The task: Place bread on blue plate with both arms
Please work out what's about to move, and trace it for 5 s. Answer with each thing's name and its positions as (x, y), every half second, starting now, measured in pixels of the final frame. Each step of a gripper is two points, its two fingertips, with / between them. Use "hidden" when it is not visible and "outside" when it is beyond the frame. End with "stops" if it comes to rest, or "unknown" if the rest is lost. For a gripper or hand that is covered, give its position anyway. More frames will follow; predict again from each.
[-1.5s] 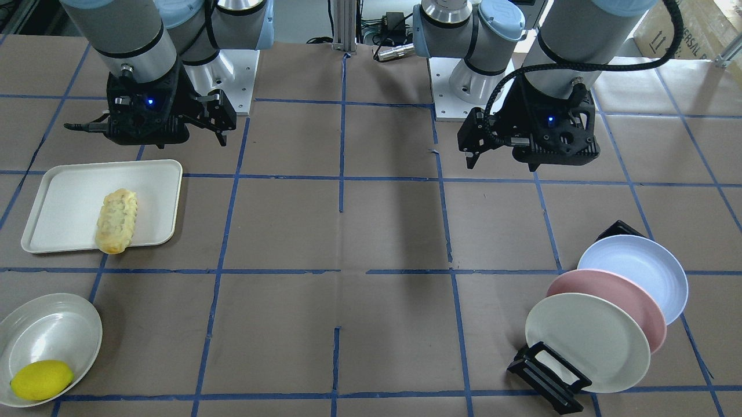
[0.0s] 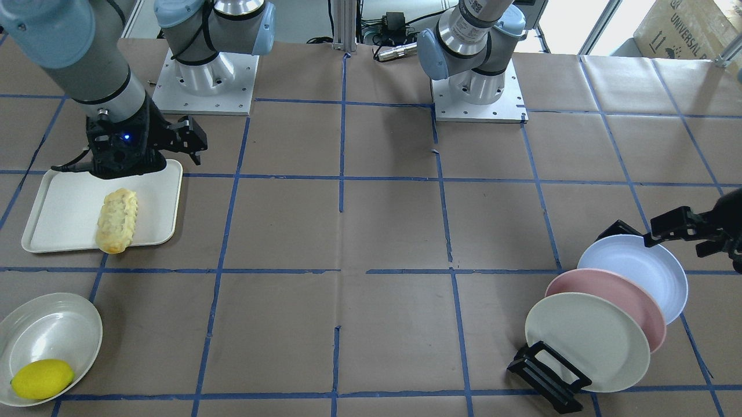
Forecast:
long yellow bread: (116, 221) (116, 221) (116, 221) (116, 221) (116, 221) (109, 225) (121, 208) (134, 191) (144, 185) (154, 183) (174, 184)
blue plate: (633, 280) (633, 280) (633, 280) (631, 280) (630, 279) (641, 277) (658, 241) (674, 206) (589, 204) (468, 213) (359, 223)
robot's left gripper: (696, 251)/(648, 242) (733, 289)/(690, 279) (709, 308)/(674, 299) (685, 298)/(657, 290) (671, 290)/(660, 287) (682, 288)/(679, 287) (722, 268)/(719, 267) outside/(740, 216) (652, 198)/(648, 196) (488, 226)/(485, 224) (397, 241)/(394, 239)
robot's right gripper: (195, 162)/(143, 170) (148, 183)/(100, 195) (135, 202)/(89, 214) (138, 208)/(95, 220) (140, 211)/(102, 221) (122, 213)/(99, 218) (114, 202)/(93, 206) (139, 180)/(117, 183) (168, 167)/(147, 169) (171, 166)/(150, 169) (180, 168)/(159, 171)

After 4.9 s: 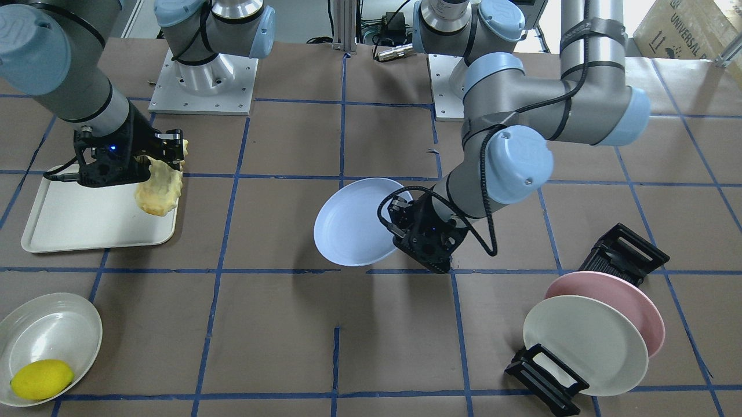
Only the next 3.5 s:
long yellow bread: (162, 181) (250, 205) (287, 230) (312, 253) (316, 250) (319, 247) stops
blue plate: (363, 221) (332, 235) (326, 243) (326, 249) stops
robot's left gripper: (404, 239)/(401, 237) (365, 253)/(363, 251) (367, 264)/(353, 255) (418, 272)/(377, 249) (489, 224)/(441, 207) (534, 174)/(478, 164) (546, 159)/(489, 152) (550, 155)/(492, 150)
robot's right gripper: (177, 167)/(156, 170) (259, 187)/(237, 190) (311, 220)/(290, 224) (323, 236)/(302, 240) (335, 236)/(302, 243) (331, 235)/(288, 243) (281, 233)/(233, 238) (210, 182)/(156, 181)

